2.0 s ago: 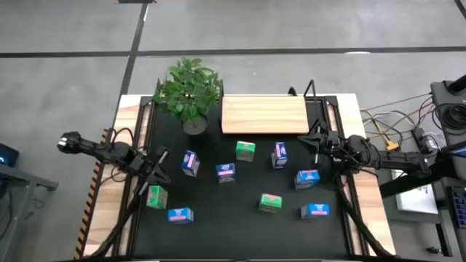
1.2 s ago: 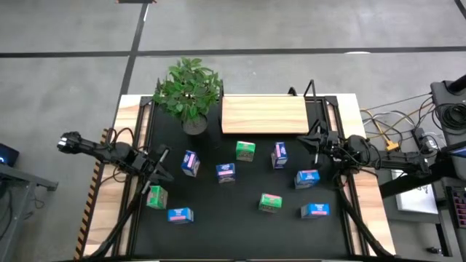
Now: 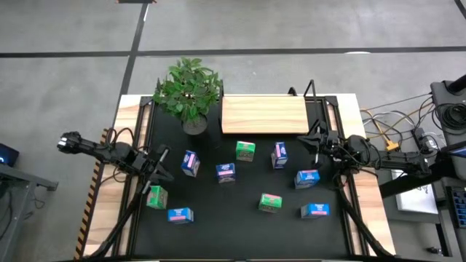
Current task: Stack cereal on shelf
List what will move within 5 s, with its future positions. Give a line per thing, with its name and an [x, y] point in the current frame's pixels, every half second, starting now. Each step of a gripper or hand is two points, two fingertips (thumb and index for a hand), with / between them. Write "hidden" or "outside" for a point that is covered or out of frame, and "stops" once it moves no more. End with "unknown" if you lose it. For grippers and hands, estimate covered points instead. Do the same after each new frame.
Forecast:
dark blue cereal box: [279, 155] [279, 155] [279, 155] [279, 155] [279, 155] [279, 155] [279, 155] [279, 155] [279, 155] [278, 154] [278, 143]
left gripper: [170, 148]/[173, 179] [170, 148]/[173, 179] [168, 145]/[175, 175] [166, 144]/[174, 174] [160, 145]/[168, 170] [156, 158]/[160, 164] [158, 160]/[160, 163] stops
right gripper: [298, 138]/[317, 120] [298, 137]/[317, 120] [301, 133]/[322, 117] [293, 128]/[317, 114] [283, 135]/[305, 124] [279, 147]/[302, 138] [275, 152]/[297, 144] [270, 154]/[292, 146] [269, 156]/[288, 148] [271, 154]/[285, 148] [271, 143]/[285, 137]

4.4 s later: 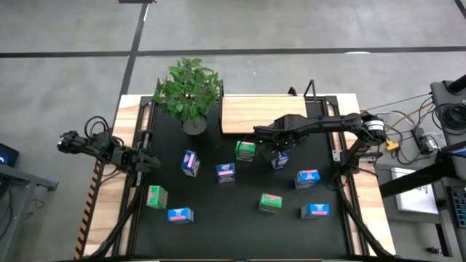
dark blue cereal box: [278, 156] [278, 146] [278, 135] [269, 120] [255, 102] [248, 98] [244, 98] stops
right gripper: [271, 156]/[285, 151] [271, 145]/[285, 139] [271, 133]/[285, 128] [263, 119]/[276, 114] [250, 103]/[263, 98] [243, 98]/[256, 94] [240, 97]/[253, 93] [238, 97]/[252, 94] [236, 97]/[252, 94] [236, 98]/[252, 95] [240, 99]/[256, 95]
human hand: outside outside outside outside [285, 261]/[290, 254] [280, 259]/[285, 247] [278, 257]/[283, 244] [277, 258]/[281, 246] [274, 259]/[277, 249] [272, 260]/[273, 252] outside

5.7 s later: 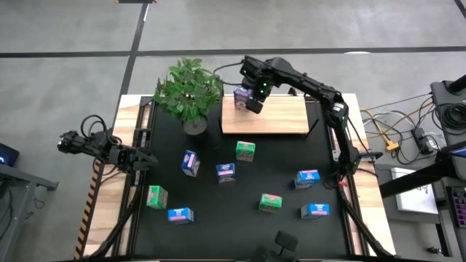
green cereal box: [245, 151] [245, 151] [245, 151] [245, 151] [245, 151] [245, 151] [245, 151] [245, 151] [245, 151] [246, 149] [251, 137]
right gripper: [246, 100]/[261, 95] [245, 99]/[255, 95] [243, 98]/[249, 95] [244, 98]/[249, 94] [244, 97]/[249, 94] [252, 110]/[258, 105] [252, 141]/[260, 129] [248, 156]/[254, 142] [248, 157]/[252, 144] [249, 154]/[253, 143] [254, 141]/[258, 131]

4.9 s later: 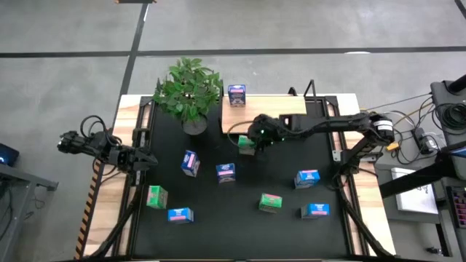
green cereal box: [248, 145] [260, 116] [263, 106] [265, 101] [265, 100] [265, 100] [265, 100] [266, 100] stops
right gripper: [250, 150]/[254, 139] [262, 121]/[267, 110] [265, 110]/[270, 100] [267, 105]/[272, 95] [266, 107]/[275, 93] [263, 112]/[272, 98] [260, 118]/[267, 108] [264, 113]/[269, 108] [262, 110]/[267, 107] [261, 108]/[265, 105] [262, 106]/[266, 103]

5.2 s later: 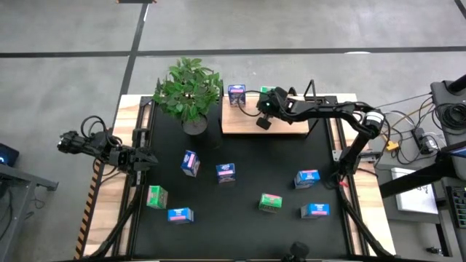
light blue cereal box: [307, 179] [307, 179] [307, 179] [307, 179] [307, 179] [307, 179] [307, 179] [307, 179] [306, 179] [303, 180] [290, 157]
right gripper: [262, 106]/[267, 103] [264, 105]/[268, 102] [264, 108]/[269, 104] [270, 124]/[276, 118] [292, 161]/[300, 150] [302, 186]/[308, 168] [302, 188]/[307, 168] [303, 187]/[307, 169] [304, 186]/[307, 171] [302, 185]/[305, 173] [291, 163]/[295, 151]

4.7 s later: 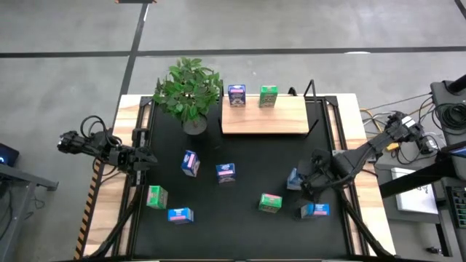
light blue cereal box: [299, 180] [283, 143] [293, 106] [291, 103] [289, 101] [289, 102] [289, 102] [291, 101] [291, 101] hidden hidden
right gripper: [299, 186]/[303, 174] [285, 148]/[290, 136] [288, 109]/[297, 100] [287, 106]/[296, 97] [285, 104]/[295, 95] [285, 102]/[297, 95] [282, 103]/[299, 95] [282, 103]/[300, 95] [282, 102]/[299, 93] [280, 110]/[291, 101] [286, 110]/[291, 106]

